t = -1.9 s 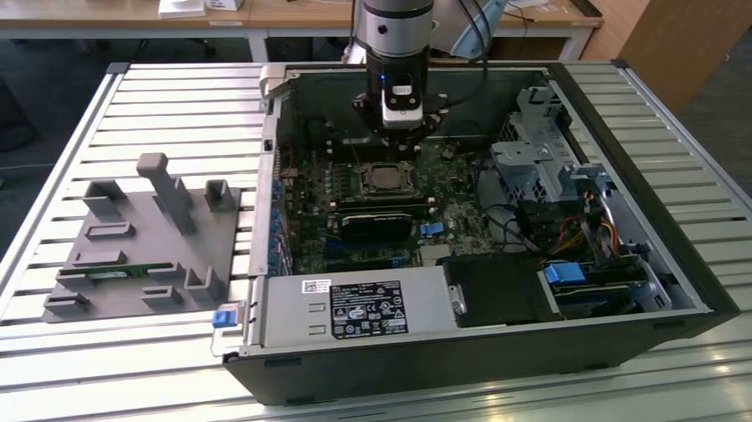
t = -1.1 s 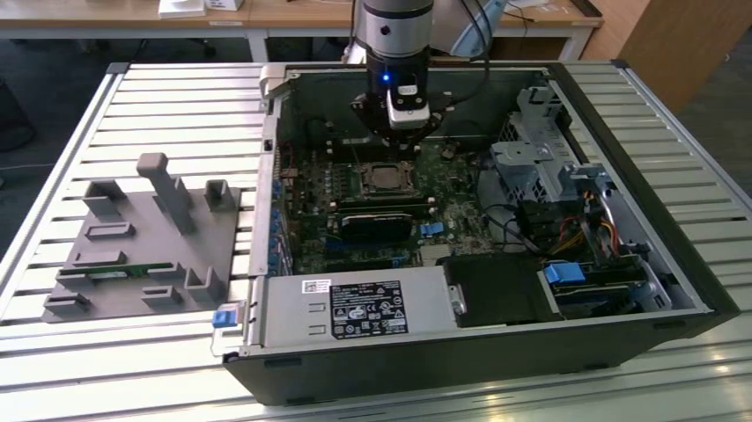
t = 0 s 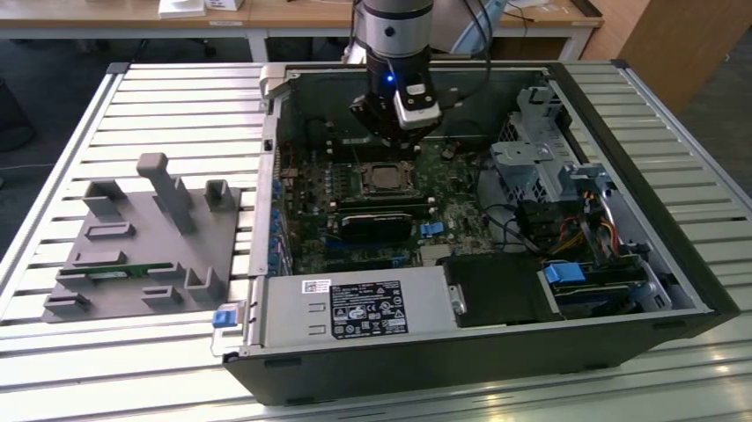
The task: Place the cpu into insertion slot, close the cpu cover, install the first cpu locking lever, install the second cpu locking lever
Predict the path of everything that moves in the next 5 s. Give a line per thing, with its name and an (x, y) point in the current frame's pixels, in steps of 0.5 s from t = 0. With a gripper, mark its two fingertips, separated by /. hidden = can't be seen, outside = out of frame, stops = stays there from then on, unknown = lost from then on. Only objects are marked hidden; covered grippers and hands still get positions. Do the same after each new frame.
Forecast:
gripper: (397, 163)/(395, 163) (397, 163)/(395, 163) (397, 163)/(395, 163) (396, 163)/(395, 162) (396, 162)/(395, 162) (391, 160)/(390, 160) (390, 160)/(388, 160) (386, 160)/(385, 160) (381, 160)/(379, 160) stops

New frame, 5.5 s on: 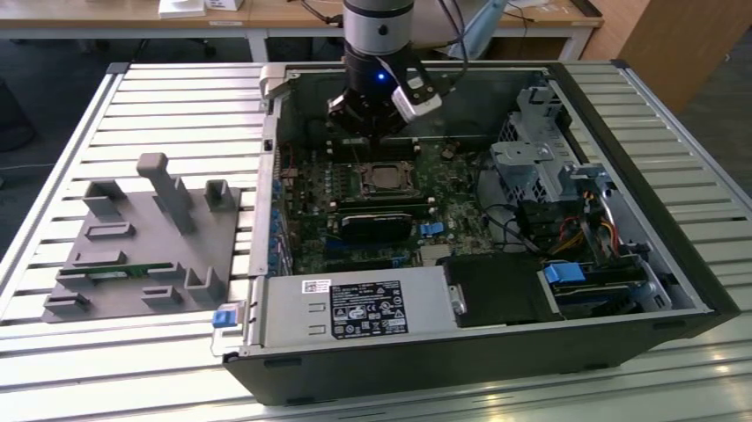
gripper: (374, 158)/(373, 158) (370, 158)/(369, 158) (368, 158)/(366, 158) (366, 158)/(364, 158) (363, 159)/(362, 159) (359, 159)/(357, 159) (353, 159)/(352, 159) (350, 159)/(349, 159) stops

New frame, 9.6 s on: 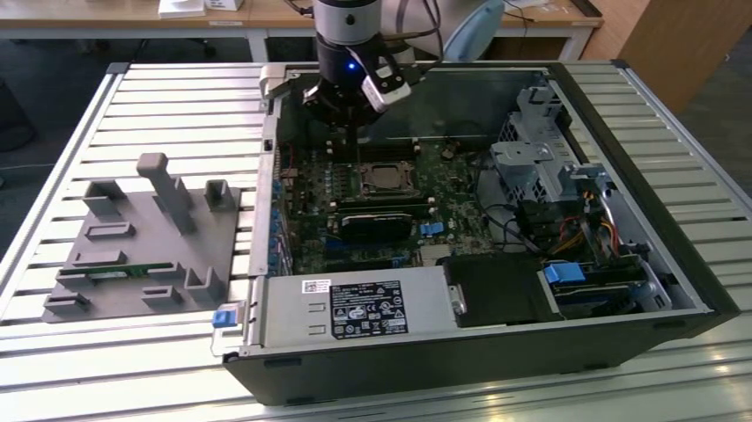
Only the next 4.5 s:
metal cpu locking lever: (358, 149) (360, 148) (369, 151) (380, 155) stops
gripper: (353, 148)/(351, 148) (356, 148)/(355, 148) (361, 148)/(360, 148) (370, 148)/(369, 148) stops

